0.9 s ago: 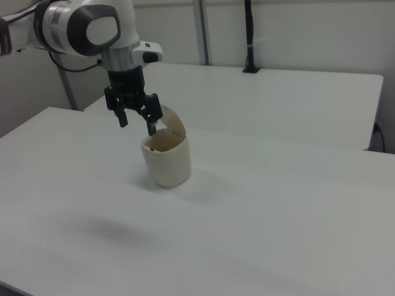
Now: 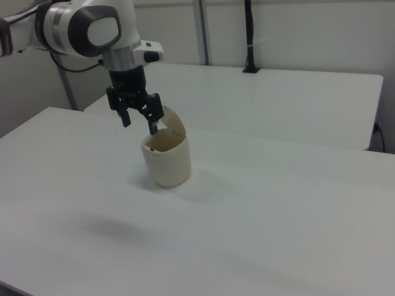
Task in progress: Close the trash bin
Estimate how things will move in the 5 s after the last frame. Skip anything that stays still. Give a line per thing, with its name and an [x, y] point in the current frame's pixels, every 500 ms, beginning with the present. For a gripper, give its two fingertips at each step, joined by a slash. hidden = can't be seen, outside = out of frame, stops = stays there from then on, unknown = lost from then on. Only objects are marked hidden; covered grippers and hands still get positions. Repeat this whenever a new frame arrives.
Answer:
cream trash bin lid: [171, 121] [171, 121] [171, 121] [168, 126] [166, 131] [164, 137] [163, 141] stops
gripper: [155, 132]/[130, 126] [161, 106]/[157, 105] [184, 90]/[184, 90] [181, 96]/[181, 96] [167, 121]/[167, 121] [161, 142]/[161, 142] [159, 141]/[159, 140] [157, 139]/[157, 138] [157, 144]/[157, 144] [157, 143]/[157, 143] [149, 137]/[136, 133]

